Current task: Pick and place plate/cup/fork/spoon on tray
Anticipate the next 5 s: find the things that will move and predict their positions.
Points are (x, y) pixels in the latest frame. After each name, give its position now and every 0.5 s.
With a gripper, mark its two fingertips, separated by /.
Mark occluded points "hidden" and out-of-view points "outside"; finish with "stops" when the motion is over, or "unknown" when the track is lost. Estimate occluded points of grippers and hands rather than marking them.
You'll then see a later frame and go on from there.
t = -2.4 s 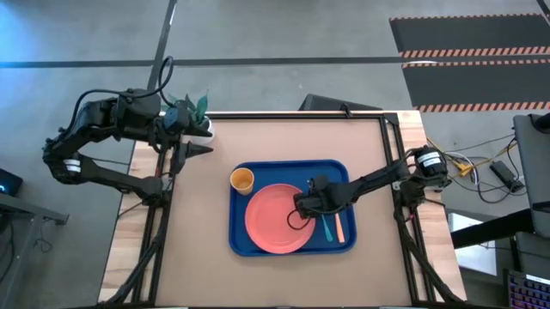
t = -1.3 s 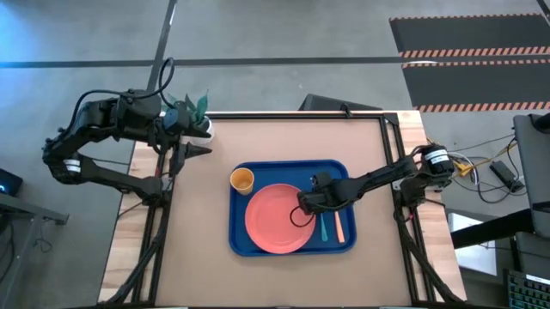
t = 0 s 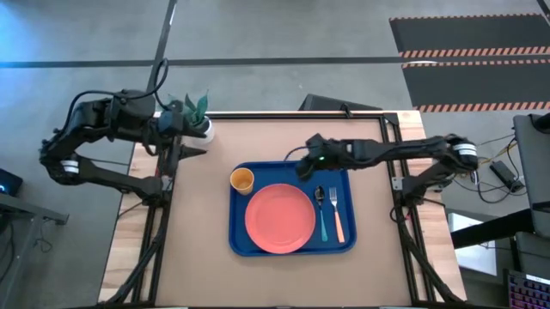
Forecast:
robot's left gripper: (204, 137)/(203, 151) (189, 140)/(188, 154) (192, 142)/(191, 156) (185, 144)/(183, 158) (185, 144)/(183, 158) (185, 147)/(183, 161) (183, 146)/(181, 160) (182, 146)/(180, 160) (180, 146)/(178, 160) (185, 159)/(182, 172) (163, 166)/(157, 181)
robot's right gripper: (301, 159)/(301, 159) (329, 137)/(329, 137) (327, 145)/(327, 145) (356, 163)/(356, 163) (356, 189)/(356, 189) (355, 198)/(355, 198) (353, 205)/(353, 205) (346, 208)/(346, 208) (344, 203)/(344, 203) (340, 172)/(340, 172) (351, 171)/(351, 171)

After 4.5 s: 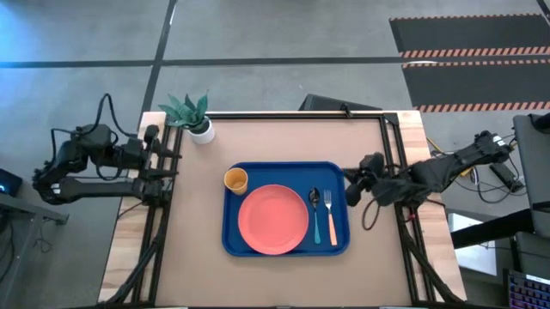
robot's left gripper: (185, 159)/(182, 172) (163, 166)/(157, 181) (161, 195)/(151, 207) (175, 196)/(165, 208) (203, 189)/(197, 201) (212, 190)/(206, 201) stops
robot's right gripper: (340, 172)/(340, 172) (351, 171)/(351, 171) (385, 190)/(385, 190) (369, 182)/(369, 182) (365, 178)/(365, 178) (360, 173)/(360, 173) (363, 173)/(363, 173) (371, 168)/(371, 168) (372, 177)/(372, 177) (362, 192)/(362, 191) (355, 196)/(355, 196)

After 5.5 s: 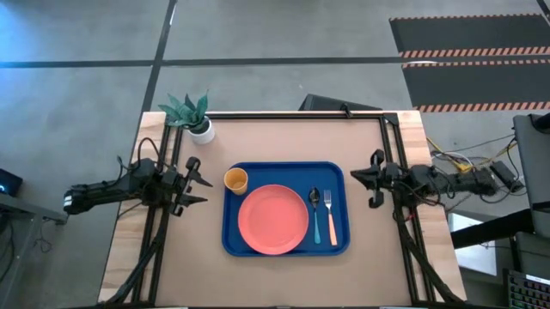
robot's left gripper: (212, 188)/(207, 200) (213, 178)/(210, 190) (226, 180)/(222, 192) (219, 192)/(213, 203) (218, 185)/(213, 196) stops
robot's right gripper: (350, 175)/(350, 174) (355, 163)/(355, 163) (351, 170)/(351, 170) (350, 174)/(350, 174) (350, 164)/(350, 164) (348, 163)/(348, 163) (348, 177)/(348, 177) (345, 178)/(345, 178) (344, 179)/(344, 179) (346, 173)/(346, 173) (349, 169)/(349, 169)

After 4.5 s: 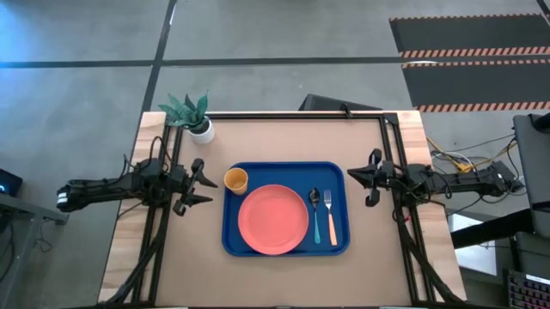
robot's left gripper: (218, 188)/(213, 200) (217, 188)/(212, 199) (221, 177)/(219, 188) (220, 173)/(220, 183) (206, 173)/(204, 185) (210, 177)/(207, 189) (215, 176)/(213, 188) (217, 176)/(216, 187) stops
robot's right gripper: (346, 173)/(346, 173) (349, 169)/(349, 169) (344, 174)/(344, 174) (341, 166)/(341, 166) (343, 163)/(343, 163) (353, 162)/(354, 162) (351, 165)/(351, 165) (350, 169)/(350, 168) (349, 183)/(349, 183) stops

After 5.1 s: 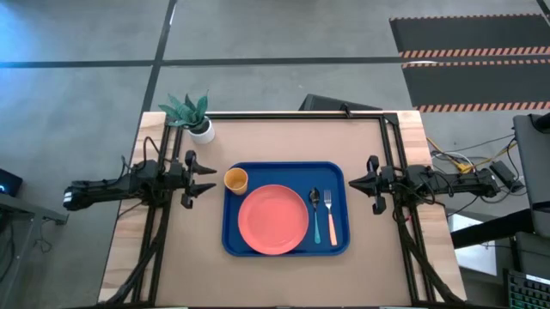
robot's right gripper: (348, 185)/(348, 185) (348, 185)/(348, 185) (348, 185)/(348, 185) (348, 185)/(348, 185) (348, 185)/(348, 185) (349, 191)/(349, 191) (364, 216)/(364, 216) stops

